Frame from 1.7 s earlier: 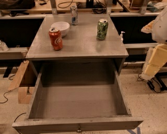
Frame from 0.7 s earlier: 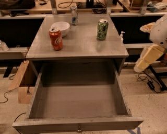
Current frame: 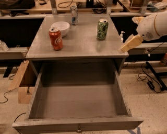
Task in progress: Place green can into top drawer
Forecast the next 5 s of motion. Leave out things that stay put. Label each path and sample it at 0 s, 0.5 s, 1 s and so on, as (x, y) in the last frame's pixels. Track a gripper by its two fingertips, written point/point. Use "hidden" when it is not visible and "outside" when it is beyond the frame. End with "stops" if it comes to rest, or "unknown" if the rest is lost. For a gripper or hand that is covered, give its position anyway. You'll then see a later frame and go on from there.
green can: (103, 29) (103, 29) (103, 29) (103, 29) (102, 29) (100, 29) (97, 28) (94, 28) (94, 30) (95, 34) (96, 51)
robot gripper: (120, 51)/(133, 19) (115, 49)/(128, 20) (106, 43)/(120, 20) (97, 35)/(111, 18) (93, 30)/(105, 18) (91, 27)/(100, 18) (88, 27)/(95, 19) (84, 26)/(91, 18) (84, 28)/(91, 19) (85, 31)/(92, 22) (87, 49)/(94, 39)

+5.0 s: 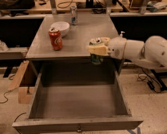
green can: (96, 51) (96, 62) (91, 68) (81, 72) (74, 76) (72, 78) (71, 78) (71, 78) (73, 82) stops
robot gripper: (87, 49)/(94, 39) (86, 59)/(93, 50) (82, 66)/(88, 57) (73, 72)/(78, 63) (65, 77)/(71, 67) (63, 78)/(69, 69) (62, 78)/(68, 68) (62, 80)/(70, 67) (62, 88)/(73, 64) (67, 91)/(78, 66) (70, 90)/(81, 65)

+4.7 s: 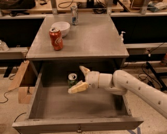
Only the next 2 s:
robot gripper: (68, 92)/(80, 67) (71, 89)/(82, 63) (74, 87)/(85, 60) (80, 81)/(89, 52) (93, 65)/(99, 35)

